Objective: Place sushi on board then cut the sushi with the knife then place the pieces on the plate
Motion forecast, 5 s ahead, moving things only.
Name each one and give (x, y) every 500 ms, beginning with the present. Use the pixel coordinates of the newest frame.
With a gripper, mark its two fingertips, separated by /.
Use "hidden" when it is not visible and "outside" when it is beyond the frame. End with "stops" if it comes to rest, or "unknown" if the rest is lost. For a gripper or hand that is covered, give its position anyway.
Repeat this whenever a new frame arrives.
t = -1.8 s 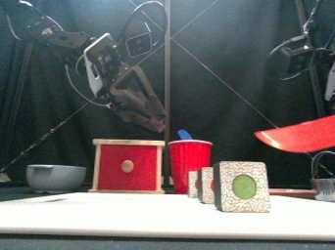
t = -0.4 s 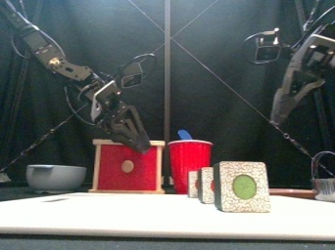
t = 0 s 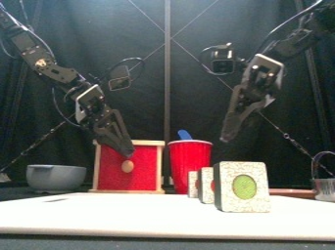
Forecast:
sushi piece with red centre: (200, 184) (200, 184) (200, 184) (205, 167) hidden hidden hidden hidden hidden hidden hidden
robot's left gripper: (124, 144)/(125, 137) (120, 146)/(121, 140) (120, 147)/(119, 141) (119, 148)/(119, 142) (119, 147)/(119, 142) (119, 148)/(119, 143) (119, 148)/(119, 143) (120, 146)/(119, 141) (120, 143)/(118, 137) stops
robot's right gripper: (215, 131)/(215, 142) (202, 152)/(203, 160) (199, 175)/(200, 178) (206, 152)/(210, 157) (220, 158)/(229, 162) (233, 177)/(247, 178) (228, 162)/(244, 164) (215, 134)/(223, 142) (204, 137)/(211, 147) (209, 144)/(214, 153) (210, 168)/(214, 172)

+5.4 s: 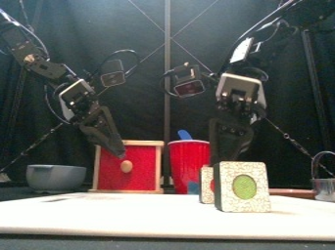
sushi piece with green centre: hidden (239, 144) (253, 160) (264, 175) (269, 184) stops
sushi piece with red centre: (218, 185) (218, 185) (218, 185) (218, 185) (218, 185) (218, 185) (218, 185) (219, 180) (220, 175) (234, 167) (257, 157)
robot's left gripper: (118, 144)/(115, 136) (118, 144)/(115, 136) (118, 144)/(115, 136) (118, 144)/(115, 136) (118, 144)/(115, 136) (118, 144)/(115, 136) (117, 145)/(115, 137) (115, 151)/(113, 145) (115, 151)/(113, 144) (115, 151)/(112, 144) (119, 143)/(116, 134)
robot's right gripper: (214, 151)/(218, 156) (239, 134)/(245, 139) (255, 153)/(264, 156) (257, 172)/(270, 175) (237, 140)/(249, 146) (217, 104)/(217, 119) (208, 112)/(210, 134) (214, 144)/(215, 161) (215, 158)/(215, 167) (239, 130)/(243, 136) (259, 141)/(268, 145)

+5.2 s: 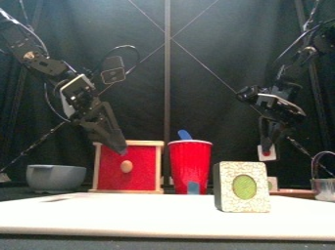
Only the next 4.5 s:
sushi piece with red centre: (267, 152) (277, 170) (284, 184) stops
sushi piece with green centre: (242, 187) (242, 187) (242, 187) (242, 187) (242, 187) (242, 187) (242, 186) (252, 160) (246, 154) (250, 178)
robot's right gripper: (264, 146)/(273, 150) (273, 169)/(287, 172) (252, 142)/(265, 147) (228, 87)/(228, 112) (220, 95)/(217, 127) (231, 129)/(227, 156) (237, 155)/(232, 174) (247, 142)/(247, 150) (239, 151)/(247, 153) (243, 182)/(253, 182)

